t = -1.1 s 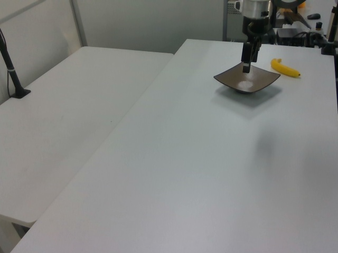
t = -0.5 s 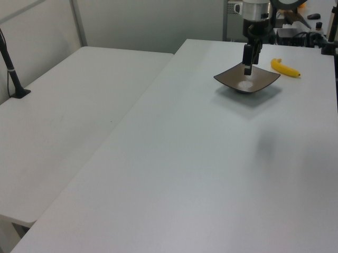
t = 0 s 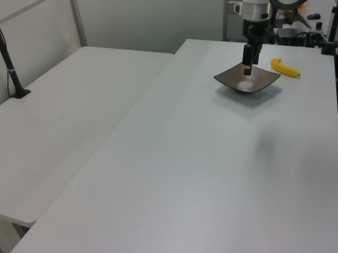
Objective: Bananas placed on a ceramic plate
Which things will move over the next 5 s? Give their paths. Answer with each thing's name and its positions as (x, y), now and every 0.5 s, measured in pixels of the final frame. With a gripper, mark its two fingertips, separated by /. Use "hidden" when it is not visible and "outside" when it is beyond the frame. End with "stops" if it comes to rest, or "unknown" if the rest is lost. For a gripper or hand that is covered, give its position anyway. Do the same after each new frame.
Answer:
yellow banana: (284, 69) (284, 69) (284, 69) (284, 69) (284, 69) (284, 69) (284, 69) (284, 69) (281, 63) (270, 56) (254, 56)
gripper: (254, 65)/(248, 75) (255, 63)/(248, 73) (256, 52)/(245, 60) (270, 38)/(256, 44) (280, 40)/(264, 45) (285, 54)/(269, 59) (288, 63)/(272, 68) (282, 68)/(274, 70) (278, 63)/(273, 64) (269, 56)/(264, 57) (249, 53)/(244, 53)

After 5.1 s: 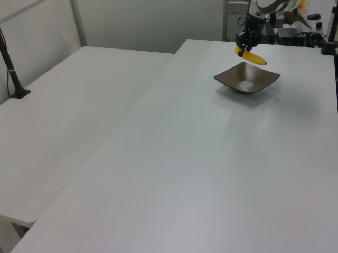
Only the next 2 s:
yellow banana: (250, 56) (245, 69) (243, 75) stops
gripper: (245, 56)/(240, 56) (244, 57)/(229, 59) (249, 51)/(237, 57) (260, 43)/(253, 52) (256, 48)/(252, 57)

